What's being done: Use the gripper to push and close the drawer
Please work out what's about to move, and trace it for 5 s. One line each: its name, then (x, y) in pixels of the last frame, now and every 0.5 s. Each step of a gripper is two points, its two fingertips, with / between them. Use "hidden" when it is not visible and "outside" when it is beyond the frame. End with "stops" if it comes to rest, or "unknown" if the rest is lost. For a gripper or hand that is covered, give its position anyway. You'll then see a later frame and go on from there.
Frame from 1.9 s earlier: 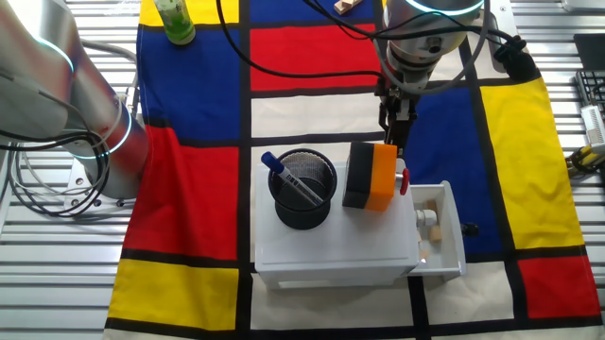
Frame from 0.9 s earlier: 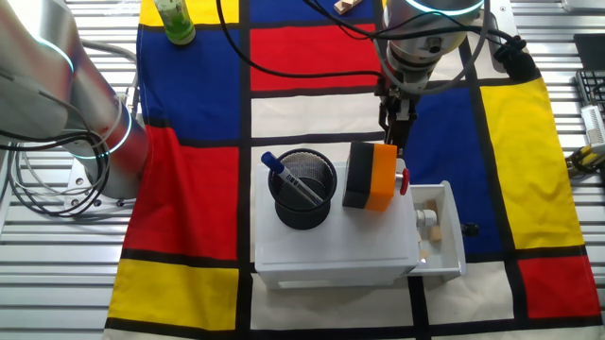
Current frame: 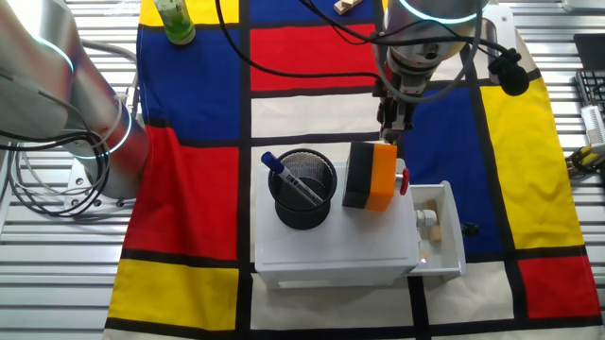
gripper: (386, 108)/(386, 139) (386, 123)/(386, 125) (386, 124)/(386, 125) (386, 123)/(386, 125) (386, 124)/(386, 125) (386, 123)/(386, 125) (386, 124)/(386, 124) (385, 125)/(385, 125) (385, 125)/(385, 125) (398, 136)/(398, 136) (435, 137)/(435, 137)

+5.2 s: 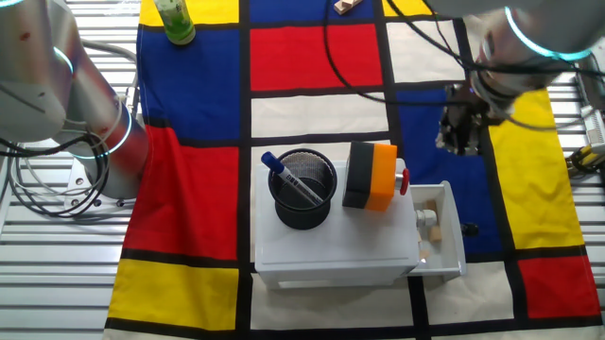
gripper: (443, 145)/(443, 145) (457, 152)/(457, 152) (455, 152)/(455, 152) (459, 155)/(459, 155) (468, 163)/(468, 163) (473, 172)/(473, 172) (475, 183)/(475, 183) stops

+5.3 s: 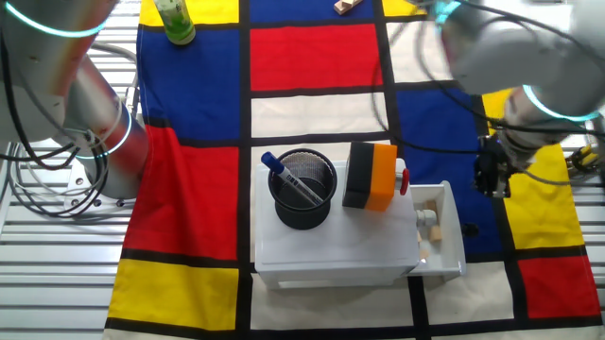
gripper: (474, 186)/(474, 186) (476, 186)/(476, 186) (473, 185)/(473, 185) (475, 185)/(475, 185) (476, 185)/(476, 185) (476, 188)/(476, 188) (484, 198)/(484, 198) (485, 201)/(485, 201) (488, 206)/(488, 206) stops

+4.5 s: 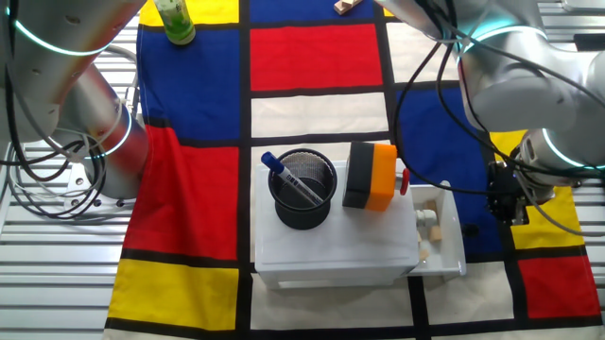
gripper: (489, 207)/(489, 207) (489, 207)/(489, 207) (489, 208)/(489, 208) (489, 207)/(489, 207) (489, 208)/(489, 208) (489, 208)/(489, 208) (488, 211)/(488, 211) (485, 212)/(485, 212) (486, 214)/(486, 214) (487, 221)/(487, 221) (489, 225)/(489, 225)

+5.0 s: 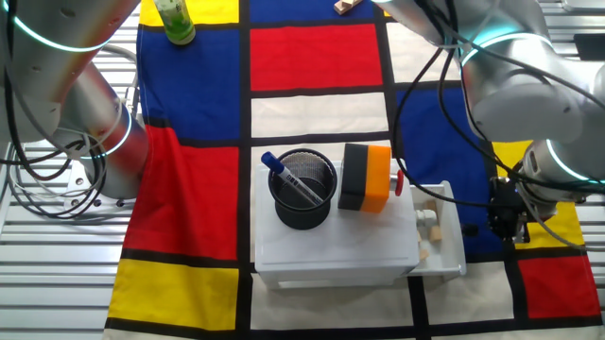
gripper: (489, 225)/(489, 225) (487, 229)/(487, 229) (486, 231)/(486, 231) (485, 232)/(485, 232) (484, 232)/(484, 232) (481, 233)/(481, 233) stops

